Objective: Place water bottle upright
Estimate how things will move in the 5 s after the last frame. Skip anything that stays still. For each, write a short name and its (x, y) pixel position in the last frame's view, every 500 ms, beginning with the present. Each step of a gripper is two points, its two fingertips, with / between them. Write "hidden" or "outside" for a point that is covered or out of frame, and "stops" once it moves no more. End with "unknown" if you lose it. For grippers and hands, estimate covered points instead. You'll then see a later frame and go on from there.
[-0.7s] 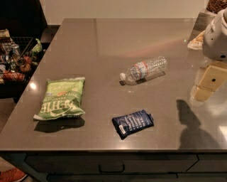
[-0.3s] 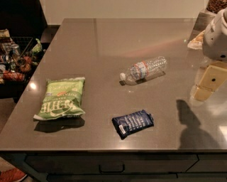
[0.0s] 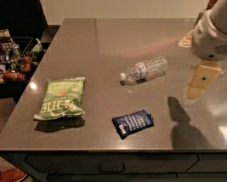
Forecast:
clear plastic water bottle: (144, 70) (144, 70) (144, 70) (144, 70) (144, 70) (144, 70) (144, 69) (143, 66) (140, 60) (137, 59) (135, 55)
robot gripper: (188, 102)/(179, 44) (174, 95)/(159, 42) (162, 89)/(145, 43) (154, 86)/(136, 47) (150, 87)/(133, 53) (145, 87)/(129, 59) (140, 84)/(129, 64) (136, 78)/(129, 64) (132, 71)/(126, 57) (125, 66)/(123, 53) (122, 59)/(123, 48)

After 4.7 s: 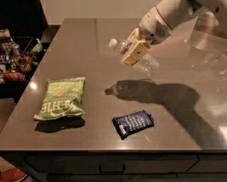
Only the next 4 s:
clear plastic water bottle: (135, 57) (135, 55) (134, 52) (133, 51) (133, 53) (132, 55) stops
robot gripper: (122, 63)/(122, 51) (122, 58)/(123, 46) (121, 52)/(124, 42) (121, 48)/(126, 39) (122, 48)/(128, 40) (123, 49)/(129, 41) stops

